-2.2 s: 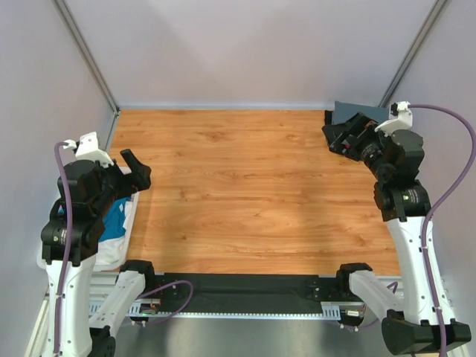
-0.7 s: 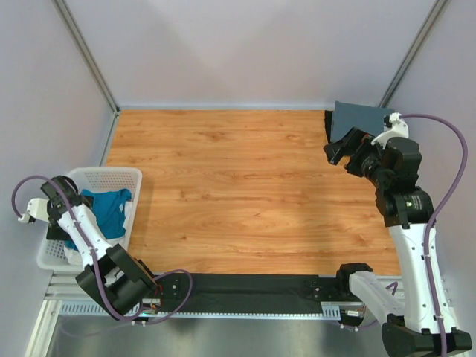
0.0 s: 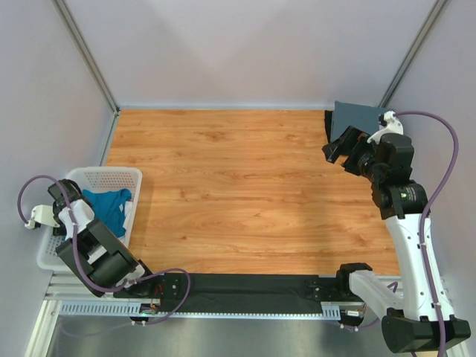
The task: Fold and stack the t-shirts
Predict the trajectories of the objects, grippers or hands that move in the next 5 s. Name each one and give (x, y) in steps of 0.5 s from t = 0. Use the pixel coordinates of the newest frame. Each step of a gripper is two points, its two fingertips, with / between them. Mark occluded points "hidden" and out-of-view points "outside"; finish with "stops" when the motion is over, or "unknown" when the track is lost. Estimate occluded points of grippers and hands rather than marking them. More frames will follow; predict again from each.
teal t-shirt: (97, 216) (106, 195) (162, 85) (216, 105) (245, 167) (262, 203) stops
robot's left gripper: (82, 234)/(83, 223) (71, 196)/(71, 196) (123, 53)/(123, 53) (233, 114)/(233, 114) (230, 195)/(251, 205) (189, 206)/(212, 207) (169, 217)/(192, 212) (168, 224)/(190, 217) (169, 223)/(192, 217) (186, 219)/(205, 215) (212, 213)/(230, 212)
robot's right gripper: (324, 147)/(349, 157) (327, 144)/(352, 155) (343, 143)/(369, 159) (352, 157)/(378, 173) (326, 166)/(350, 178) (257, 190)/(281, 187) (230, 216)/(242, 211) (237, 218)/(247, 214) (242, 219)/(247, 217) (244, 213)/(244, 213) (248, 193)/(248, 193)

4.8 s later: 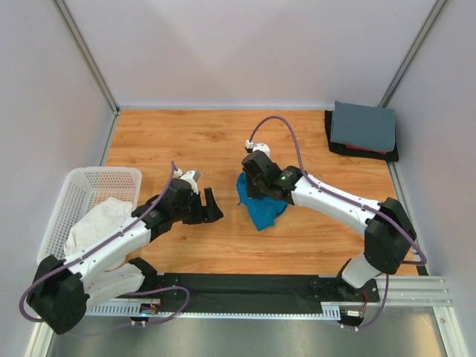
teal t-shirt: (263, 199) (261, 200) (261, 201) (260, 199) (235, 179) (232, 156) (239, 158) (232, 151) (231, 153) (233, 129) (236, 140)
robot's left gripper: (204, 216)/(222, 214) (223, 203)/(239, 203) (235, 202)/(247, 202) (242, 199)/(242, 199) (202, 160)/(202, 160) (157, 110)/(157, 110) (139, 105)/(139, 105) (119, 91)/(119, 91) (123, 91)/(123, 91) (146, 50)/(146, 50) (134, 89)/(134, 89)
robot's right gripper: (249, 192)/(249, 192) (250, 196)/(250, 196) (249, 194)/(249, 194) (250, 190)/(250, 190) (270, 178)/(270, 178) (316, 144)/(316, 144) (339, 140)/(339, 140) (347, 129)/(347, 129) (341, 131)/(341, 131) (324, 101)/(324, 101) (333, 110)/(333, 110)

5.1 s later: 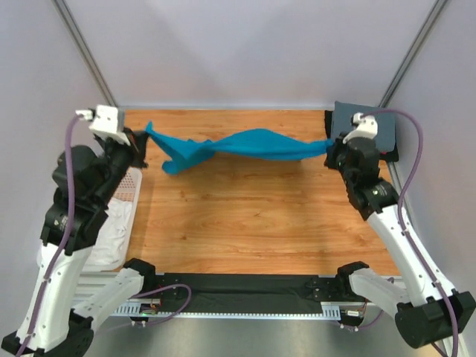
teal t-shirt: (237, 147) (244, 194) (244, 194) (244, 194) (244, 194) (236, 210) (236, 222) (236, 222) (236, 222) (233, 224) (230, 225)
robot's left gripper: (152, 131)/(152, 131) (174, 208)/(199, 216) (182, 168)/(205, 167) (207, 159)/(219, 158) (206, 187)/(217, 186) (198, 211)/(208, 209) (189, 217)/(199, 216) (195, 202)/(205, 202) (196, 206)/(205, 206) (195, 207)/(205, 207) (193, 209)/(203, 209)
robot's right gripper: (329, 148)/(329, 148) (316, 181)/(342, 190) (304, 165)/(327, 174) (300, 170)/(318, 178) (296, 189)/(310, 196) (278, 207)/(292, 213) (293, 188)/(310, 197) (310, 186)/(324, 196) (304, 194)/(307, 196) (278, 198)/(278, 198) (267, 216)/(282, 213)

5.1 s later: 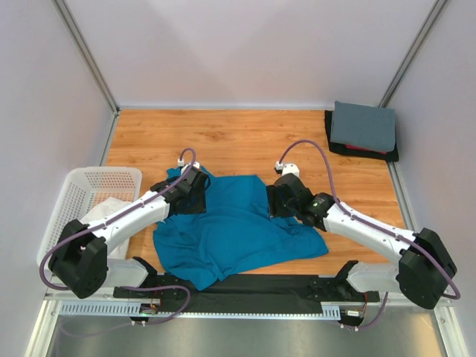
robot's left gripper: (193, 209)/(203, 208) (193, 208)/(203, 208) (192, 208)/(202, 208) (192, 209)/(202, 208) (192, 209)/(202, 208) (190, 210)/(200, 209) (180, 193)/(191, 191) (172, 164)/(190, 160) (168, 166)/(184, 161) (178, 168)/(190, 166) (187, 166)/(187, 166)
robot's right gripper: (269, 209)/(284, 206) (270, 208)/(279, 207) (267, 205)/(273, 205) (270, 203)/(276, 202) (269, 204)/(274, 204) (277, 194)/(277, 194) (293, 169)/(293, 169) (307, 170)/(307, 170) (312, 172)/(312, 172) stops

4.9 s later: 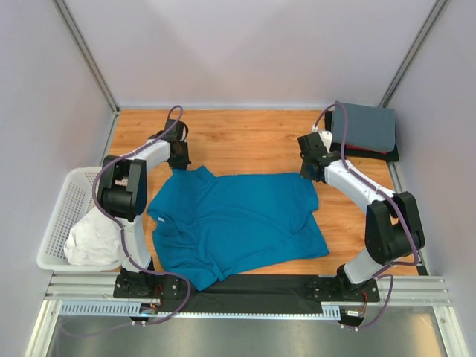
teal t-shirt: (234, 221) (232, 216) (242, 224) (245, 228) (245, 228) (245, 228) (245, 228) (245, 228) (245, 228) (245, 226) (245, 211)
robot's left gripper: (186, 168)/(186, 168) (193, 140)/(193, 140) (226, 207)/(235, 214) (207, 197)/(230, 207) (197, 220)/(217, 217) (199, 227)/(212, 221) (203, 222)/(211, 218) (207, 218)/(209, 217) (205, 225)/(208, 224) (206, 208)/(206, 208) (193, 143)/(193, 143)
robot's right gripper: (311, 175)/(311, 175) (316, 175)/(316, 175) (317, 175)/(317, 175) (316, 178)/(316, 178) (314, 181)/(314, 181) (314, 184)/(314, 184) (314, 186)/(314, 186) (315, 186)/(315, 186) (314, 186)/(314, 186) (315, 182)/(315, 182) (318, 143)/(318, 143)

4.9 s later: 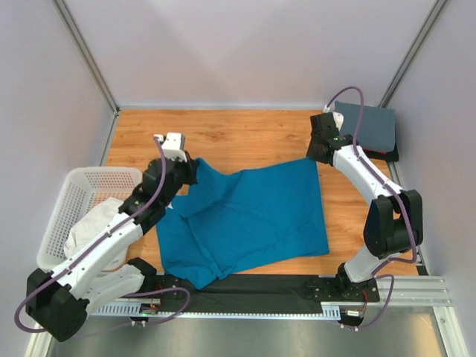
teal t-shirt: (245, 219) (244, 176) (245, 139) (250, 137) (244, 148) (242, 174) (260, 200) (260, 184) (260, 170) (260, 170) (260, 174)
robot's left gripper: (198, 161)/(198, 161) (189, 91)/(189, 91) (178, 56)/(178, 56) (159, 59)/(159, 59) (114, 82)/(114, 82) (62, 102)/(62, 102) (172, 95)/(172, 95) (195, 94)/(195, 94) (203, 88)/(203, 88) (202, 106)/(202, 106) (198, 117)/(198, 117)
robot's right gripper: (315, 156)/(315, 156) (335, 105)/(335, 105) (354, 91)/(354, 91) (380, 86)/(380, 86) (409, 96)/(409, 96) (441, 97)/(441, 97) (376, 113)/(376, 113) (342, 123)/(342, 123) (339, 104)/(339, 104) (341, 107)/(341, 107) (342, 120)/(342, 120)

